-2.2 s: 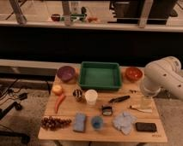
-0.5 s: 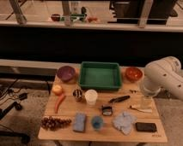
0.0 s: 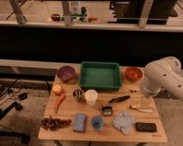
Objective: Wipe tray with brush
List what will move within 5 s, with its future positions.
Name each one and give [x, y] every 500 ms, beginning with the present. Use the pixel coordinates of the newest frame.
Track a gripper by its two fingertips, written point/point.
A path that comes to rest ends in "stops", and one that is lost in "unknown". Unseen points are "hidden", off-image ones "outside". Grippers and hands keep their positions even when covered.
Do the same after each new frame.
robot's right gripper: [143, 106]/[138, 86] [143, 107]/[138, 86] [135, 108]/[129, 87] [122, 109]/[116, 89] [117, 110]/[112, 92] [117, 110]/[112, 92] [118, 112]/[113, 95] [121, 112]/[117, 95] [117, 109]/[114, 92] [116, 108]/[113, 92] [120, 108]/[117, 92]

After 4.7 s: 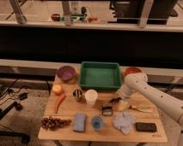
black dish brush: [114, 104] [114, 104] [113, 102] [113, 101] [114, 99] [116, 95] [117, 91] [115, 88] [112, 82] [114, 74] [114, 74]
robot's right gripper: [119, 108]/[116, 92] [120, 106]/[119, 94] [120, 101]/[120, 97] [120, 100]/[120, 97] [121, 97]/[120, 95] [124, 92]/[124, 89] [128, 87]/[128, 84] [128, 84]/[128, 81] [122, 78]/[122, 75] [124, 68]/[124, 65] [124, 68]/[124, 65]

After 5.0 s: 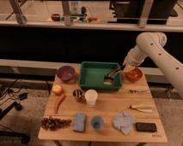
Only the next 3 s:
black dish brush: [114, 74] [110, 71] [105, 68] [101, 66] [98, 68] [95, 70] [92, 72]
robot's right gripper: [124, 68]/[124, 65] [123, 66]/[122, 63] [116, 61]/[116, 58] [110, 60]/[110, 57] [99, 61]/[98, 59] [99, 64]/[98, 62] [99, 65]/[98, 63]

